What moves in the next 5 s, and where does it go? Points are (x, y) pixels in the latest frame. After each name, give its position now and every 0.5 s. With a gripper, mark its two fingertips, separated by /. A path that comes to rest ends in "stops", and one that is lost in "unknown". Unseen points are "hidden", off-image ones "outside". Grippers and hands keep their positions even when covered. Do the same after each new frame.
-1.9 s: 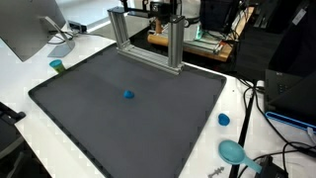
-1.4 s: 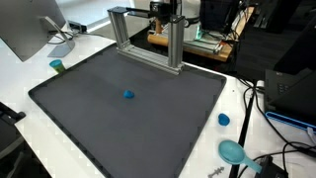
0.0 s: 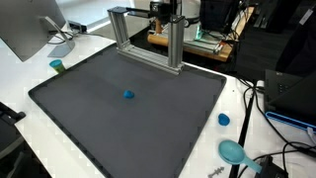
gripper: outside outside outside (148, 3)/(164, 5) (150, 6)/(164, 8) (152, 7)/(165, 9) (152, 8)/(162, 10) stops

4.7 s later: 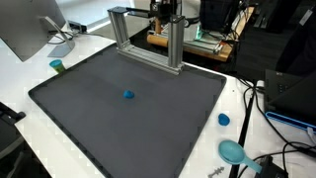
wooden roller: (159, 32) (157, 32) (142, 35) (138, 50) (134, 65) (127, 75) (123, 81) (120, 80) (120, 80) (122, 81) (123, 83)
gripper: (153, 7)/(162, 10) (153, 8)/(161, 10) (139, 6)/(147, 8) (128, 26)/(135, 31) (128, 39)/(136, 43) (119, 48)/(128, 53) (114, 56)/(122, 61) (111, 56)/(118, 61) (111, 57)/(119, 61) (113, 60)/(120, 64) (115, 61)/(122, 66)

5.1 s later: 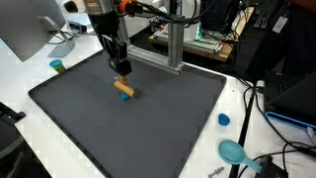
wooden roller: (123, 83) (123, 84) (124, 87) (119, 90) (118, 92) (120, 90) (124, 87) (131, 83) (131, 83) (127, 85) (117, 79)
blue play dough: (126, 96) (126, 96) (125, 98) (124, 99) (124, 98) (123, 98) (126, 95) (132, 86) (134, 85) (128, 90) (120, 89)
gripper: (115, 61)/(122, 66) (115, 62)/(122, 67) (115, 67)/(121, 72) (109, 70)/(115, 76) (109, 70)/(114, 76) (111, 68)/(118, 74) (113, 68)/(119, 74) (118, 65)/(124, 71) (117, 66)/(123, 71) (115, 68)/(121, 74) (104, 57)/(110, 63)

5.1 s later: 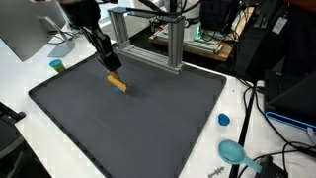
wooden roller: (116, 78) (115, 77) (115, 79) (125, 80) (129, 81) (118, 83) (120, 82) (130, 82) (126, 81) (110, 81) (120, 81)
blue play dough: (119, 89) (118, 87) (118, 87) (128, 85) (135, 88) (121, 92) (122, 91) (131, 89) (127, 88) (112, 89) (120, 87)
gripper: (103, 55)/(109, 60) (102, 56)/(109, 62) (104, 62)/(109, 68) (113, 62)/(118, 67) (115, 64)/(120, 68) (100, 60)/(106, 65) (105, 66)/(112, 72) (117, 65)/(123, 69) (109, 66)/(114, 70) (93, 60)/(99, 66) (104, 66)/(110, 72)

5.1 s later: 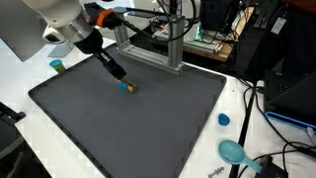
wooden roller: (124, 82) (138, 78) (132, 80) (128, 84) (118, 91) (118, 91) (116, 88) (116, 84) (116, 81) (117, 77) (117, 75)
blue play dough: (124, 86) (143, 78) (136, 88) (133, 93) (122, 100) (122, 99) (121, 98) (122, 96) stops
gripper: (109, 65)/(116, 71) (123, 65)/(129, 68) (115, 62)/(120, 66) (111, 66)/(117, 70) (102, 74)/(108, 79) (102, 73)/(109, 79) (101, 71)/(106, 78) (101, 66)/(107, 72) (98, 57)/(107, 61) (101, 59)/(113, 58) (100, 59)/(112, 56)

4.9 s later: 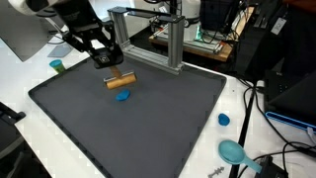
wooden roller: (117, 74) (117, 77) (110, 71) (106, 69) (109, 78) (112, 83) (114, 80) (113, 81) (113, 81) (114, 83) (116, 85)
gripper: (99, 58)/(112, 56) (100, 63)/(113, 59) (88, 50)/(101, 43) (85, 49)/(97, 42) (84, 62)/(97, 56) (97, 63)/(108, 57) (99, 63)/(110, 57) (98, 66)/(108, 60) (101, 67)/(110, 61) (102, 66)/(112, 60) (104, 69)/(114, 64)

